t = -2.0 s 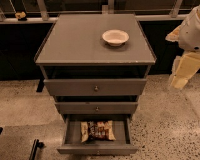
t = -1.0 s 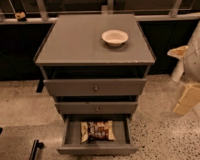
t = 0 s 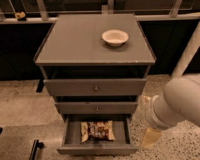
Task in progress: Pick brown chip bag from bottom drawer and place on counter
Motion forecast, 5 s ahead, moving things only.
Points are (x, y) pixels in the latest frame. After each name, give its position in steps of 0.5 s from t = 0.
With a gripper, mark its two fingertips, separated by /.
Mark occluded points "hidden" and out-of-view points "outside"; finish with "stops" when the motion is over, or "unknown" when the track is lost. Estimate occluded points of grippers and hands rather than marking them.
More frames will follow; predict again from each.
robot gripper: (142, 97)/(143, 148) (140, 102)/(139, 149) (138, 108)/(135, 150) (136, 114)/(131, 152) (133, 123)/(130, 157) (134, 133)/(131, 159) (140, 144)/(135, 159) (139, 143)/(133, 159) (133, 142)/(128, 159) (122, 138)/(117, 159) (110, 129)/(106, 158)

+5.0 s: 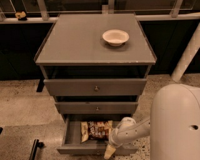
robot gripper: (110, 129)/(106, 158) (111, 128)/(105, 157) (110, 125)/(102, 152) (109, 121)/(100, 146) (109, 120)/(100, 144) (109, 119)/(99, 141) (110, 118)/(100, 140) (110, 119)/(99, 140) (109, 121)/(99, 140) (108, 122)/(99, 139) (106, 126)/(100, 136)

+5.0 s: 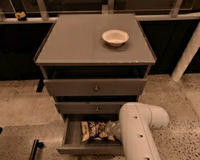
brown chip bag: (97, 131) (97, 131) (97, 131) (99, 130) (100, 128) (100, 127) (101, 127) (107, 135) (116, 155) (120, 157) (121, 155)
robot gripper: (106, 126)/(100, 136) (106, 126)/(100, 136) (106, 125)/(100, 136) (105, 123)/(102, 130) (106, 121)/(102, 129) (105, 120)/(102, 128) (106, 120)/(102, 127) (112, 128)/(109, 136) (123, 148)/(119, 157) (127, 150)/(124, 159) (129, 149)/(125, 158)

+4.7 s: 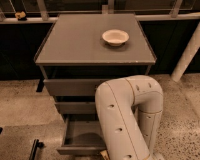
brown chip bag: (122, 158) (121, 154) hidden hidden hidden hidden hidden (122, 115) (124, 116) (127, 117) hidden
robot gripper: (129, 151)/(125, 159) (129, 148)/(125, 157) (133, 144)/(129, 153) (139, 139)/(135, 149) (146, 135)/(142, 145) (142, 126)/(138, 135) (143, 118)/(139, 128) (134, 110)/(130, 119) (133, 109)/(129, 118) (144, 113)/(139, 122) (167, 121)/(161, 130)

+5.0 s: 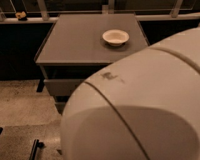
brown chip bag: hidden (189, 129) (190, 129) (193, 129) (196, 124) (199, 118) (194, 111) (188, 107) hidden hidden hidden
robot gripper: (167, 121)/(161, 130) (192, 130)/(186, 138) (199, 133)/(195, 141) (199, 133)/(197, 141) outside outside outside (194, 111)/(185, 116) (177, 97)/(169, 101) (183, 90)/(174, 93) (186, 84)/(177, 87)

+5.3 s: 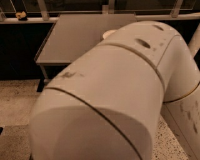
brown chip bag: hidden (183, 66) (173, 60) (176, 65) (177, 68) (168, 59) (160, 50) (150, 47) (140, 45) (138, 44) (143, 44)
robot gripper: (188, 81)/(179, 83) (194, 77)/(184, 77) (186, 69)/(175, 69) (187, 76)/(176, 74) (188, 79)/(176, 77) (180, 70)/(167, 68) (171, 61)/(159, 60) (161, 58)/(149, 57) (150, 55)/(140, 54) (147, 55)/(137, 53) (150, 56)/(140, 53)

